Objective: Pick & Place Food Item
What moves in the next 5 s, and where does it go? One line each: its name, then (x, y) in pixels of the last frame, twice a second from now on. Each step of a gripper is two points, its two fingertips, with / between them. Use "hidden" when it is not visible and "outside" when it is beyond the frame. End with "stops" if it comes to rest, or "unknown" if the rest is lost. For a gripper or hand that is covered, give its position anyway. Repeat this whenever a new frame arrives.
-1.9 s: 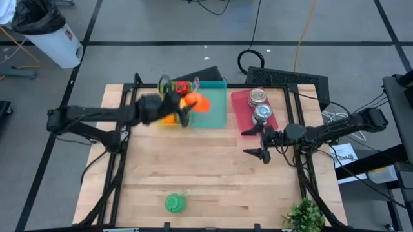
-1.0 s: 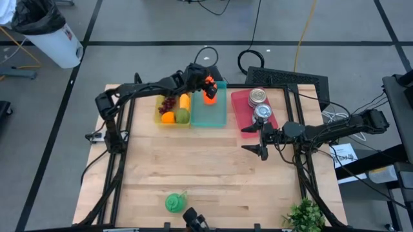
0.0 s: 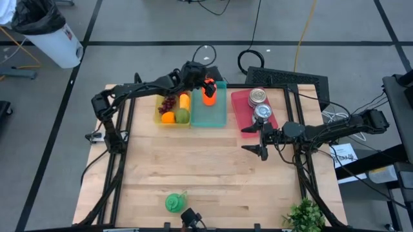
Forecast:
green bottle: (175, 203) (175, 203) (175, 203) (175, 203) (176, 203) (179, 202) (179, 202) (180, 202) (182, 202) (190, 190) (201, 130)
robot's left gripper: (206, 73)/(215, 82) (201, 83)/(207, 95) (185, 159)/(181, 176) (173, 196)/(168, 209) (173, 195)/(170, 206) (176, 192)/(173, 207) (177, 192)/(173, 210) (181, 192)/(177, 209) (183, 193)/(179, 206) (190, 188)/(187, 200) (202, 126)/(204, 137)

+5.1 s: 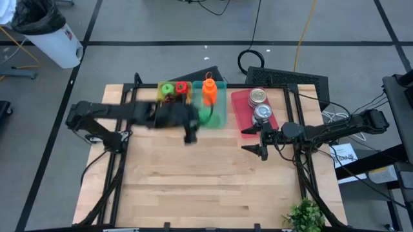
green bottle: (203, 116) (205, 101) (206, 104) (206, 108) stops
robot's left gripper: (202, 112)/(205, 123) (201, 91)/(206, 97) (203, 99)/(207, 106) (203, 100)/(208, 107) (203, 99)/(209, 110) (199, 96)/(206, 108) (167, 81)/(173, 97) (110, 78)/(116, 95) (128, 103)/(131, 116) (162, 118)/(159, 133) (163, 125)/(160, 141)
robot's right gripper: (241, 146)/(240, 132) (241, 146)/(240, 132) (241, 146)/(240, 132) (241, 146)/(240, 132) (241, 146)/(240, 132) (241, 146)/(240, 133) (243, 145)/(242, 132) (244, 145)/(243, 132) (244, 145)/(243, 131) (246, 144)/(244, 131) (258, 142)/(256, 127)

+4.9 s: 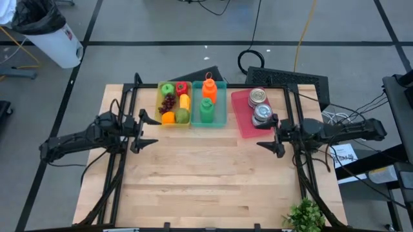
robot's right gripper: (256, 142)/(254, 128) (262, 139)/(262, 123) stops

